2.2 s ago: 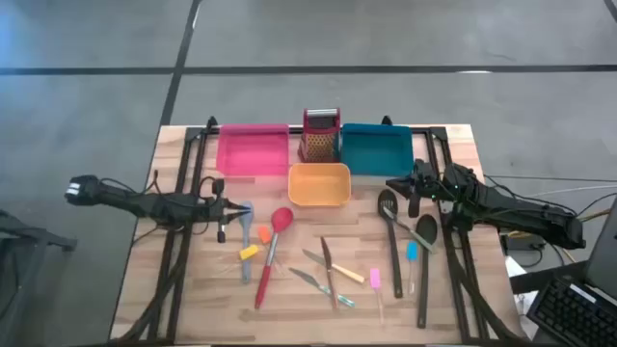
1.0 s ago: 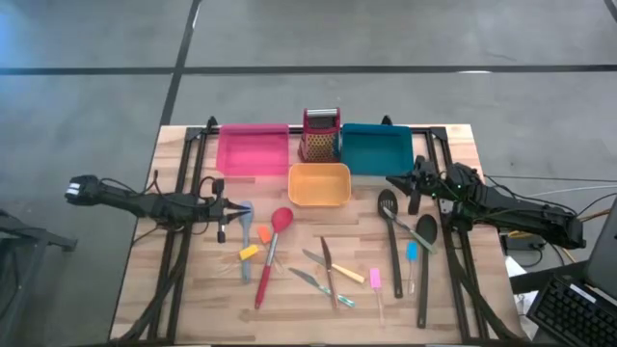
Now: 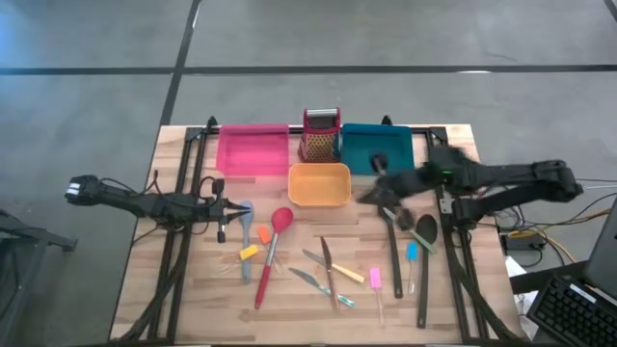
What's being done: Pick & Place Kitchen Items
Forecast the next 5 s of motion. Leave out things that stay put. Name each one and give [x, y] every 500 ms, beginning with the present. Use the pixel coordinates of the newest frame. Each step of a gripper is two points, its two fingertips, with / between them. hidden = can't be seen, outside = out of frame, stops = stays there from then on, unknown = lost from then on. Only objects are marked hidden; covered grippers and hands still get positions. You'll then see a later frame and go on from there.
green-handled knife: [410, 230] [410, 230] [410, 230] [410, 230] [410, 230] [410, 230] [410, 230] [407, 228] [401, 211] [394, 184] [387, 157]
robot's right gripper: [350, 199]/[349, 198] [389, 206]/[389, 206] [403, 219]/[403, 219] [409, 233]/[414, 225] [406, 236]/[413, 223] [406, 231]/[412, 219] [410, 236]/[415, 223] [407, 232]/[408, 229] [401, 224]/[401, 223] [382, 178]/[383, 177] [377, 145]/[377, 144]

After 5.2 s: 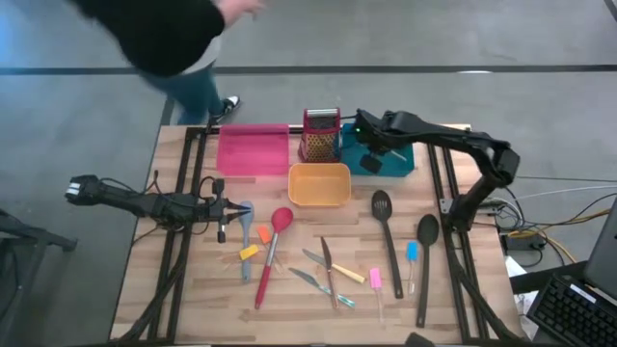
green-handled knife: [384, 147] [380, 150] [377, 154] [378, 155] [379, 157] [376, 161] stops
robot's right gripper: [376, 145]/[377, 145] [375, 154]/[375, 154] [373, 153]/[374, 153] [375, 148]/[375, 148] [378, 157]/[378, 157] [376, 161]/[379, 155] [379, 152]/[384, 144] [379, 157]/[381, 153] [379, 203]/[379, 202] [390, 205]/[390, 205] [388, 206]/[388, 206]

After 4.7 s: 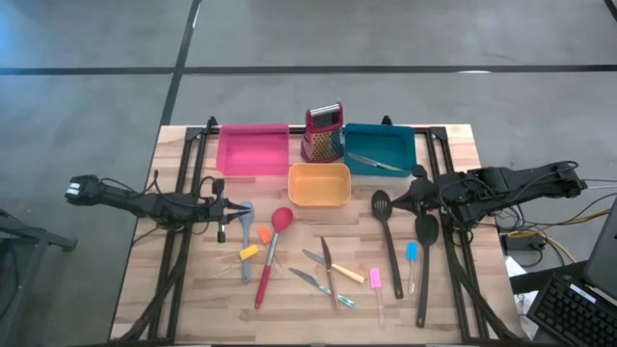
robot's left gripper: [251, 210]/[251, 213] [251, 211]/[251, 213] [251, 209]/[251, 211] [250, 204]/[251, 207] [253, 234]/[251, 239] [265, 244]/[263, 253] [269, 236]/[271, 250] [267, 227]/[273, 239] [266, 232]/[275, 241] [271, 235]/[279, 244] [275, 236]/[280, 240]

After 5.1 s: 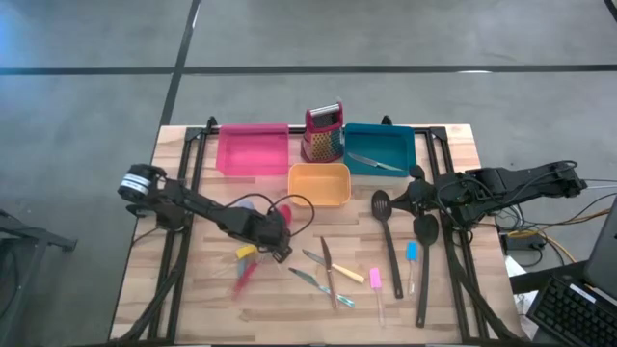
red serving spoon: [264, 246] [266, 220] [261, 191] [240, 155] [237, 142] [242, 145] [243, 143] [239, 142] [241, 148] [243, 154] [244, 157]
robot's left gripper: [277, 236]/[279, 239] [288, 232]/[289, 235] [272, 186]/[273, 189] [252, 142]/[254, 145] [250, 131]/[252, 134] [257, 133]/[258, 135] [255, 138]/[255, 141] [250, 134]/[251, 137] [255, 146]/[256, 149] [259, 150]/[259, 153] [258, 153]/[258, 156]

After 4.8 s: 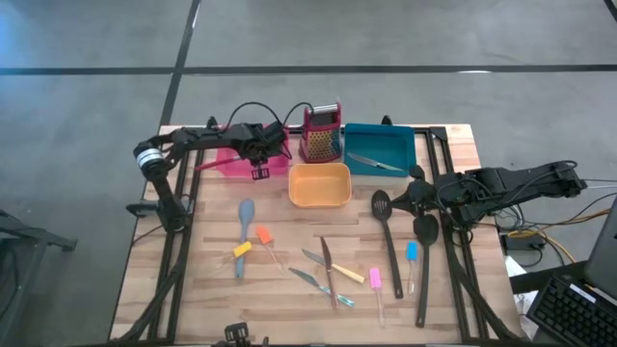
robot's left gripper: [258, 153]/[259, 155] [257, 155]/[258, 158] [256, 151]/[257, 158] [256, 153]/[258, 162] [257, 142]/[259, 150] [250, 129]/[254, 138] [250, 140]/[253, 148] [252, 190]/[253, 199] [239, 206]/[241, 214] [232, 226]/[233, 233] [232, 237]/[235, 243]

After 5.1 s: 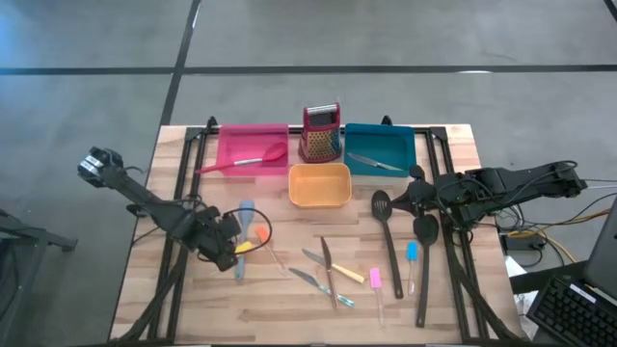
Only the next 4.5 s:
yellow silicone spatula: [232, 257] [232, 257] [232, 257] [232, 253] [232, 249] [236, 247] [240, 245] [254, 227] [278, 203] [304, 176]
robot's left gripper: [232, 237]/[234, 243] [235, 249]/[236, 256] [234, 247]/[236, 257] [233, 247]/[235, 257] [233, 249]/[234, 252] [232, 250]/[233, 252] [242, 244]/[242, 246] [265, 224]/[265, 227] [291, 191]/[292, 194] [305, 175]/[305, 177]

